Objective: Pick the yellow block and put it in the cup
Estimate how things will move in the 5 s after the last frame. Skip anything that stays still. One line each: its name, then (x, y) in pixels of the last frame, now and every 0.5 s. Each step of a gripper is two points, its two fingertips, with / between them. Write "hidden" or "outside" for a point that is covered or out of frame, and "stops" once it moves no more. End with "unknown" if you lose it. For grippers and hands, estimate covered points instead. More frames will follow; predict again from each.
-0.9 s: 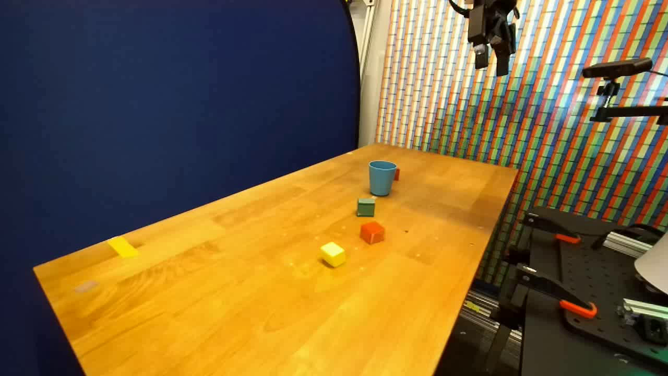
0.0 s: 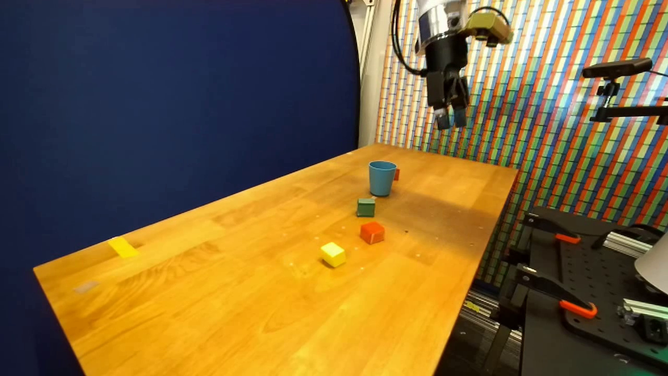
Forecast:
yellow block: (333, 254) (333, 254) (333, 254) (333, 254) (333, 254) (333, 254) (336, 238) (344, 166) hidden hidden hidden
gripper: (460, 128)/(445, 132) (415, 200)/(406, 214) (386, 228)/(378, 247) (371, 246)/(365, 269) (352, 254)/(346, 279) (339, 253)/(334, 273) (338, 242)/(335, 251) (347, 170)/(340, 176) (364, 137)/(355, 141) (383, 141)/(374, 145) (394, 141)/(373, 151)

